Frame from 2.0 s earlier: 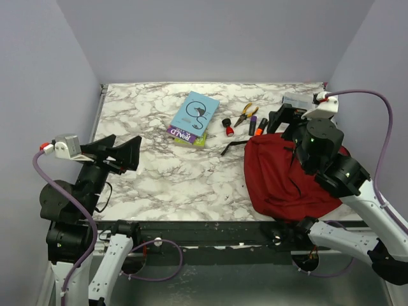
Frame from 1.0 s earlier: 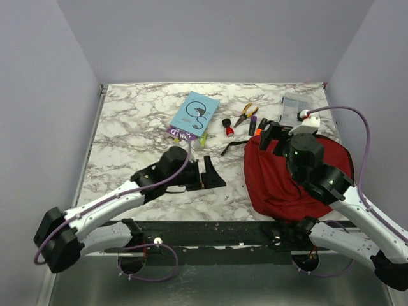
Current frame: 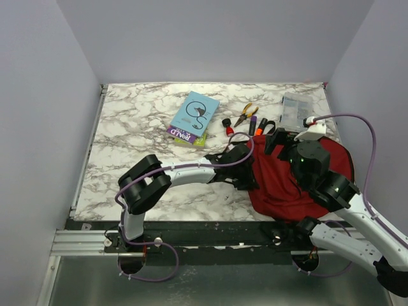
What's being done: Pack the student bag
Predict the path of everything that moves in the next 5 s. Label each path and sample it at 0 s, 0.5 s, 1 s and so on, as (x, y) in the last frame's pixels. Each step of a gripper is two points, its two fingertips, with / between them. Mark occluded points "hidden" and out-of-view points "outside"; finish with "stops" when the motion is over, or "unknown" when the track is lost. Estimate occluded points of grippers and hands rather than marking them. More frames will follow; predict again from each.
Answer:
red backpack: (297, 177) (262, 174) (234, 179) (224, 181) (224, 181) (224, 181) (224, 181) (225, 181) stops
red and black stamp: (228, 127) (227, 126) (220, 125) (216, 125) stops
robot's left gripper: (254, 188)/(258, 187) (225, 181)/(225, 181) (184, 188)/(184, 188) (169, 183)/(186, 177) (196, 154)/(215, 152) (202, 161)/(215, 159) (205, 165)/(211, 164) (210, 166)/(210, 166) (215, 166)/(215, 166) stops
robot's right gripper: (268, 135)/(293, 138) (256, 138)/(280, 139) (231, 154)/(252, 151) (230, 157)/(251, 155) (236, 156)/(255, 156) (224, 159)/(238, 160) (225, 167)/(228, 167) (232, 165)/(232, 165) (233, 157)/(236, 157) (219, 151)/(224, 157) (221, 150)/(226, 159)

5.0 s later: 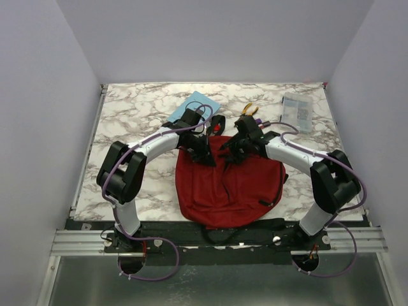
robot's left gripper: (216, 165)/(216, 165) (216, 165)/(216, 165) (216, 165)/(216, 165) (215, 164)/(215, 164) (215, 164)/(215, 164) (214, 164)/(214, 164) (213, 166)/(213, 166) (212, 166)/(214, 165) (212, 158)/(228, 156) (213, 160)/(223, 159) (217, 160)/(217, 160)
robot's right gripper: (221, 150)/(226, 159) (225, 157)/(225, 158) (225, 159)/(225, 159) (221, 156)/(224, 159) (223, 156)/(223, 157) (223, 164)/(223, 164) (225, 178)/(225, 178) (226, 179)/(226, 179) (225, 177)/(225, 177) (224, 176)/(224, 176) (220, 176)/(220, 176)

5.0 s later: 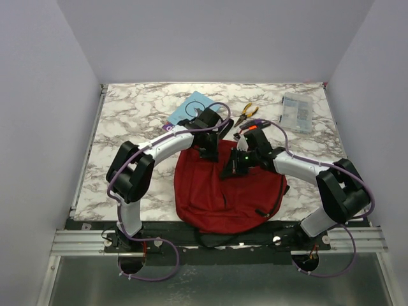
red backpack: (228, 187) (223, 196) (221, 194) (218, 192) (216, 192) stops
robot's left gripper: (217, 160)/(217, 160) (216, 167)/(216, 167) (215, 160)/(215, 160) (208, 162)/(208, 162) (207, 156)/(207, 156) (207, 152)/(207, 152) (204, 152)/(210, 149) (196, 139)/(213, 133) (191, 135)/(211, 136) (196, 141)/(215, 143) (197, 142)/(216, 145)
robot's right gripper: (221, 176)/(221, 176) (221, 195)/(221, 195) (218, 189)/(218, 189) (208, 208)/(208, 208) (206, 222)/(206, 222) (207, 216)/(211, 215) (222, 176)/(229, 177) (244, 138)/(255, 143) (256, 131)/(265, 138) (256, 127)/(265, 134) (256, 128)/(263, 133)

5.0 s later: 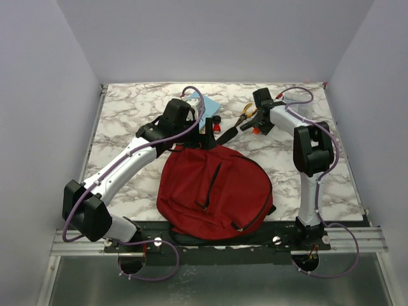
orange-capped highlighter: (261, 128) (263, 133) (264, 140) (253, 143) (230, 174) (222, 186) (210, 180) hidden hidden hidden hidden
robot's left gripper: (197, 142)/(216, 145) (203, 148)/(222, 152) (207, 160)/(224, 164) (205, 172)/(216, 176) (208, 174)/(208, 174) stops
robot's right gripper: (256, 128)/(263, 133) (259, 136)/(262, 138) (263, 145)/(267, 146) (252, 151)/(256, 151) (234, 182)/(237, 182) (222, 193)/(225, 193) (209, 182)/(211, 184) (202, 184)/(206, 186) (209, 183)/(214, 185) (222, 150)/(232, 153) (223, 124)/(236, 127)

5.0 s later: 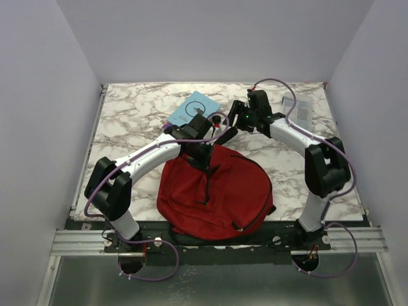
red and black stamp: (216, 125) (216, 125) (216, 125) (218, 124) (228, 121) (237, 153) (225, 177) (217, 178) (212, 178) hidden hidden
robot's right gripper: (224, 124)/(236, 127) (215, 120)/(226, 122) (212, 127)/(222, 128) (215, 128)/(220, 129) (222, 123)/(228, 124) (234, 159)/(238, 159) (223, 183)/(226, 183) (212, 183)/(215, 184) (209, 177)/(211, 179) (206, 176)/(210, 179) (208, 180)/(211, 182)

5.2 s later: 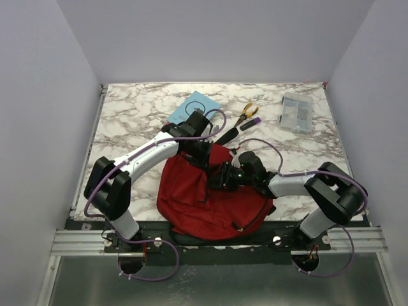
purple-capped highlighter: (250, 124) (250, 124) (250, 124) (250, 124) (250, 124) (250, 124) (250, 124) (250, 124) (250, 124) (255, 130) (262, 131)
robot's right gripper: (207, 185)/(211, 187) (213, 189)/(217, 191) (206, 190)/(207, 190) (201, 176)/(201, 176) (219, 173)/(224, 174) (243, 133)/(256, 138) (245, 113)/(259, 122) (245, 117)/(258, 124) (248, 122)/(257, 128) (256, 130)/(257, 130) (259, 131)/(261, 132)

